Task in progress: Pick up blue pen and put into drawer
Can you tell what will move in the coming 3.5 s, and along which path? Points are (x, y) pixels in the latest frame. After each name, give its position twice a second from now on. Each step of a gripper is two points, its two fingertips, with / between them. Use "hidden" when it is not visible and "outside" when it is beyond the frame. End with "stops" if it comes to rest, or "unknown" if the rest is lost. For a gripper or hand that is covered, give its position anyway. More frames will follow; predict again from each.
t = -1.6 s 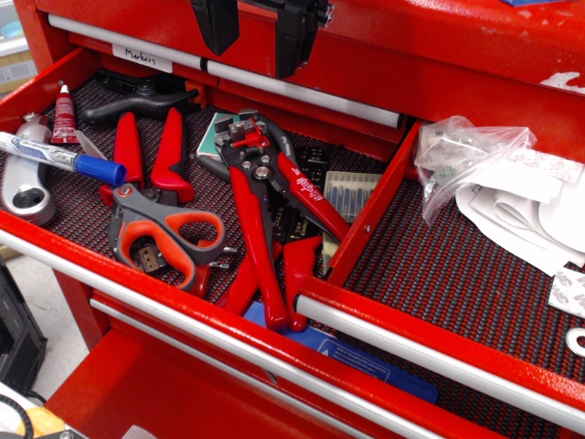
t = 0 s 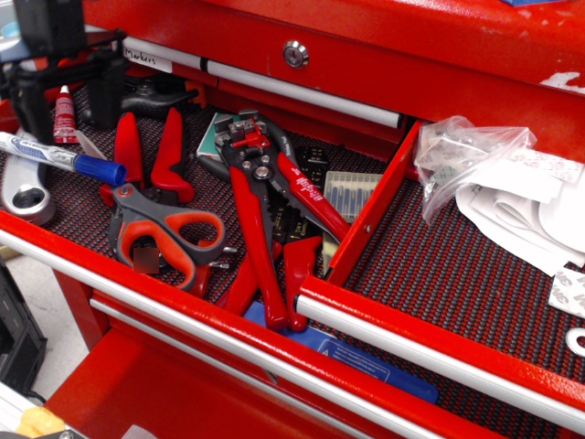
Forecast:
blue and white marker pen: (60, 157) (60, 157) (63, 160) (80, 153) (170, 109) (308, 101) (446, 94) (478, 271)
black robot gripper: (42, 143)/(106, 127) (40, 166)/(98, 143) (49, 181)/(92, 158) (79, 172)/(102, 155) (170, 132)/(193, 116) (315, 138)/(337, 120) (460, 144)/(482, 125) (510, 152)/(580, 132)

